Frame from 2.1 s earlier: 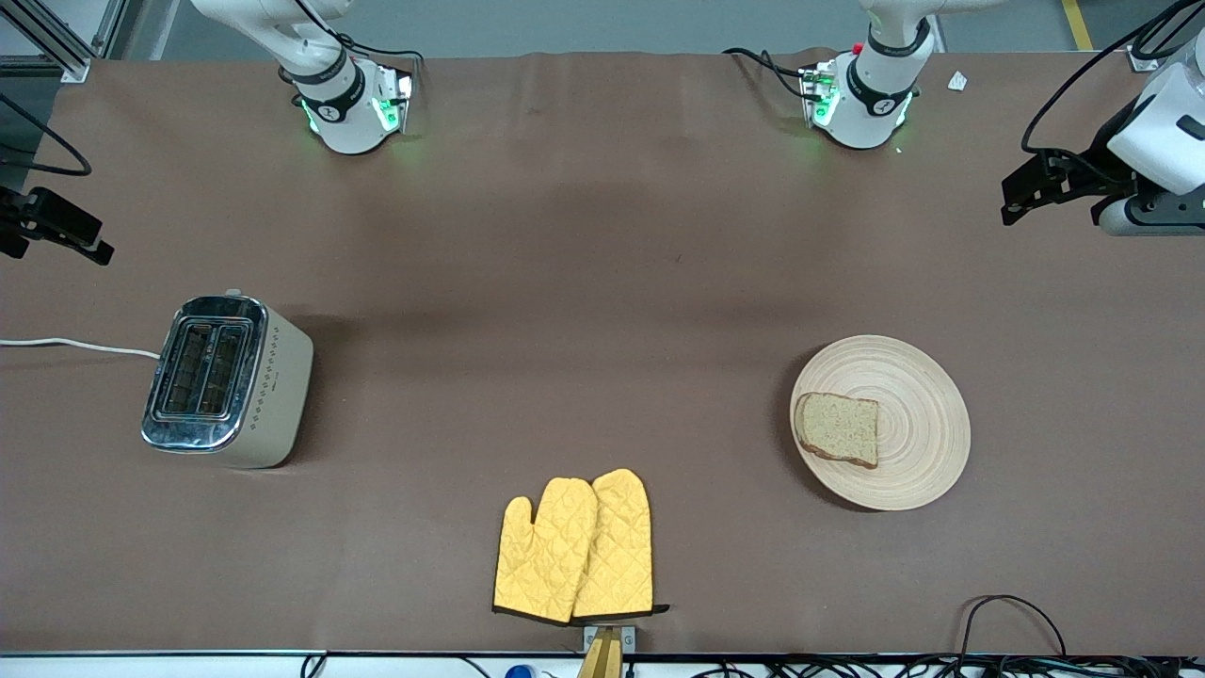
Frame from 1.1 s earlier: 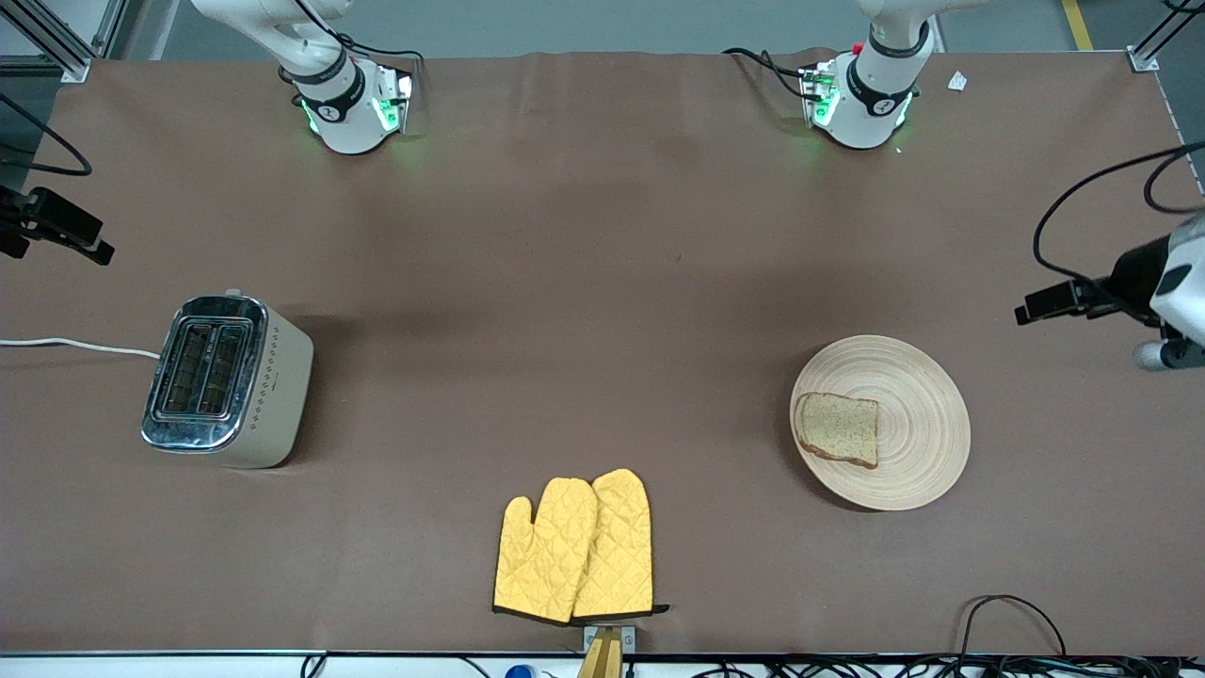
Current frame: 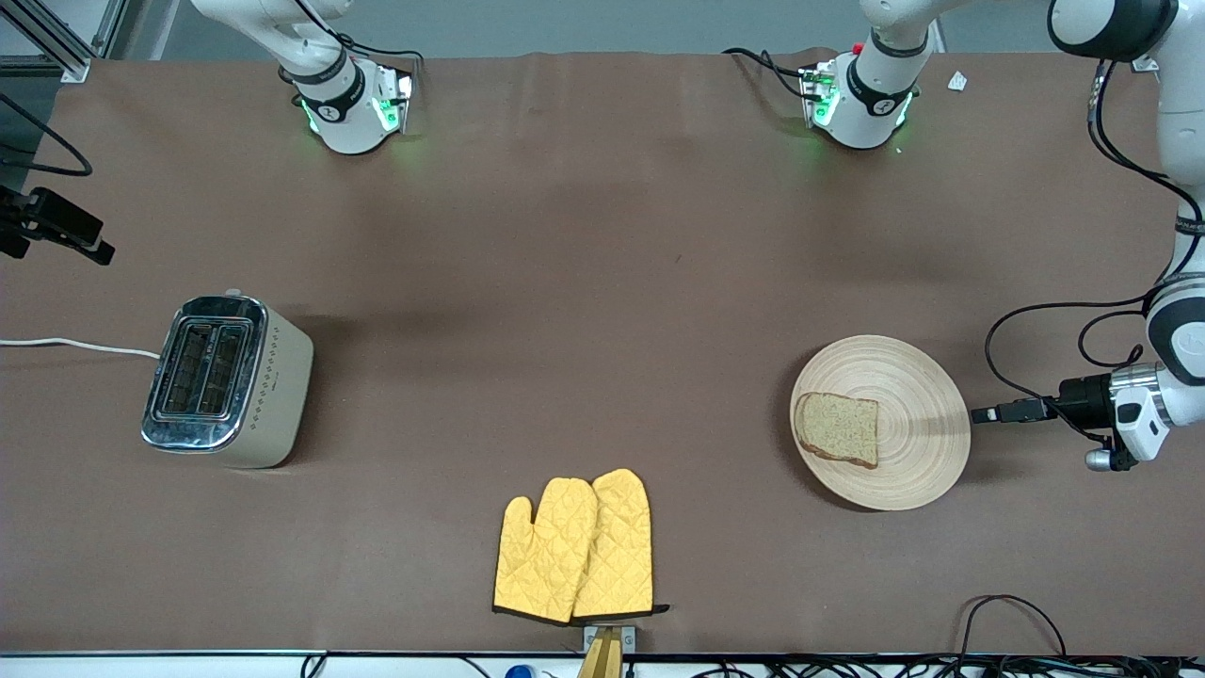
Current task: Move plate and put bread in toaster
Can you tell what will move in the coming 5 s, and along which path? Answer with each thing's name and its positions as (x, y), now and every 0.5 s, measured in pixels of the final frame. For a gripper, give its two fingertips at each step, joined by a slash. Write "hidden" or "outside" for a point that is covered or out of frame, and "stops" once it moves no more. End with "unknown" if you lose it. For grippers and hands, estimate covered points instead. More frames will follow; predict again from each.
round wooden plate: (879, 422) (879, 422) (879, 422) (877, 424) (811, 424) (735, 413) (664, 403) (601, 391) (567, 372) (567, 363) (567, 362)
slice of bread: (838, 428) (838, 428) (838, 428) (836, 429) (767, 426) (692, 413) (621, 403) (559, 397) (527, 380) (529, 370) (531, 367)
robot's left gripper: (973, 418)/(994, 415) (954, 423)/(967, 424) (951, 424)/(956, 425) (952, 426)/(955, 427) (895, 433)/(897, 435) (822, 423)/(823, 425) (733, 410)/(735, 412) (677, 391)/(679, 392) (643, 371)/(646, 372) (640, 358)/(642, 359) (647, 365)/(658, 371)
robot's right gripper: (30, 248)/(108, 256) (30, 248)/(108, 256) (30, 248)/(108, 256) (30, 248)/(108, 256) (30, 248)/(108, 256) (30, 248)/(108, 256) (30, 248)/(108, 256) (30, 248)/(107, 256) (32, 249)/(111, 255) (85, 268)/(161, 268) (230, 329)/(293, 329)

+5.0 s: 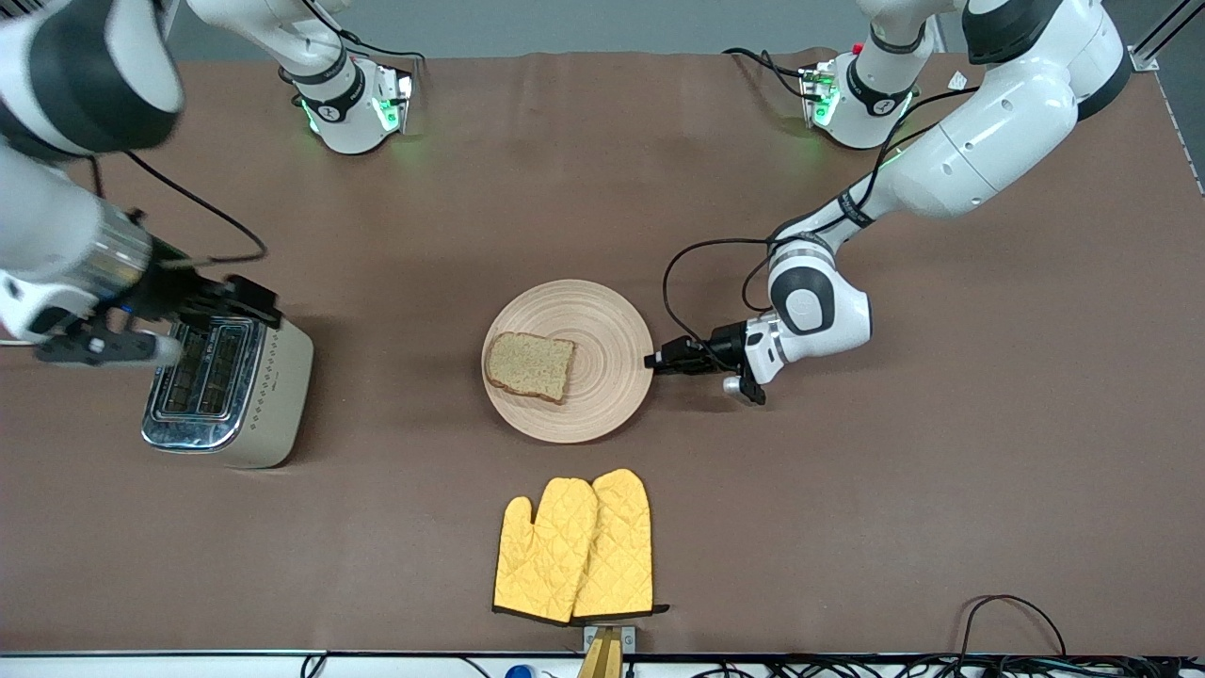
slice of bread: (531, 367) (531, 367) (531, 367) (531, 367) (533, 368) (535, 370) (507, 372) (404, 375) (269, 373) (194, 355) (202, 360)
robot's left gripper: (646, 363)/(655, 369) (695, 417)/(713, 424) (775, 460)/(786, 469) (863, 449)/(872, 462) (936, 421)/(945, 436) (980, 404)/(1011, 416) (974, 364)/(1035, 369) (1012, 306)/(1089, 309) (1035, 275)/(1124, 274) (1007, 239)/(1091, 237) (995, 231)/(1077, 231)
robot's right gripper: (215, 323)/(279, 322) (375, 372)/(433, 371) (461, 377)/(513, 378) (476, 369)/(522, 370) (484, 368)/(516, 368) (498, 369)/(501, 369) (482, 366)/(484, 366) (366, 360)/(369, 360) (211, 360)/(215, 360) (121, 345)/(125, 344) (135, 345)/(139, 345)

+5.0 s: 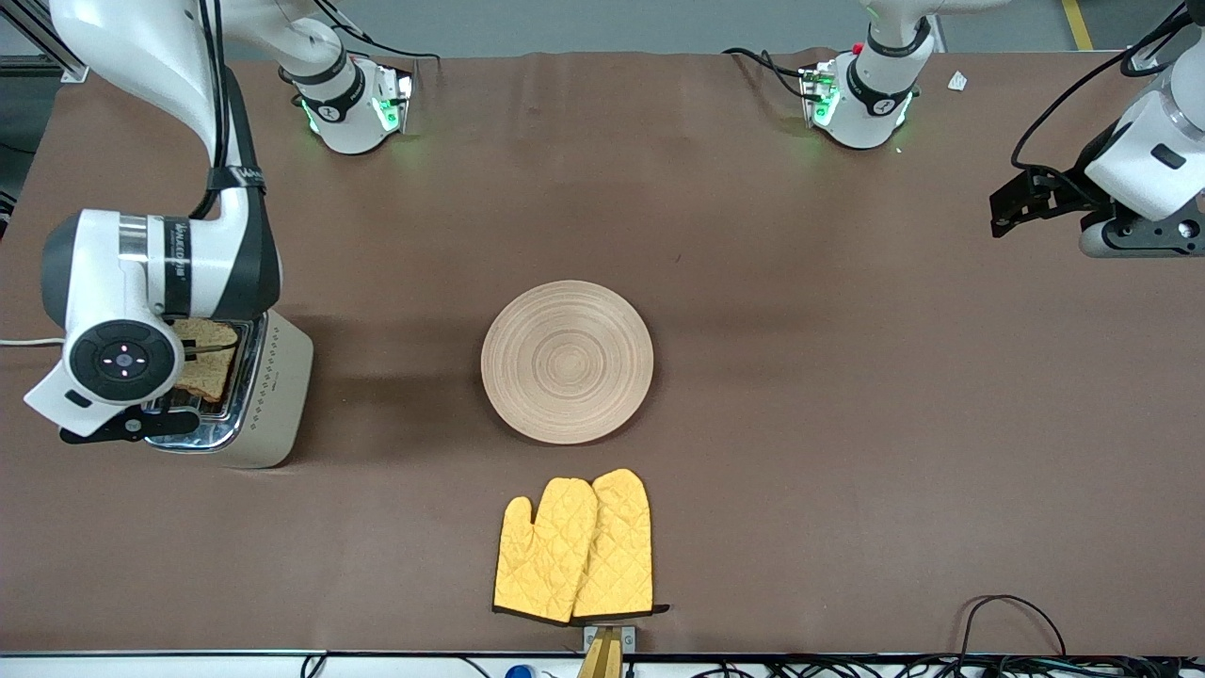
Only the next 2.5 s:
robot's right gripper: (133, 344)/(137, 344) (155, 352)/(164, 353) (129, 338)/(193, 346) (58, 284)/(130, 295) (32, 240)/(104, 248) (27, 241)/(102, 249)

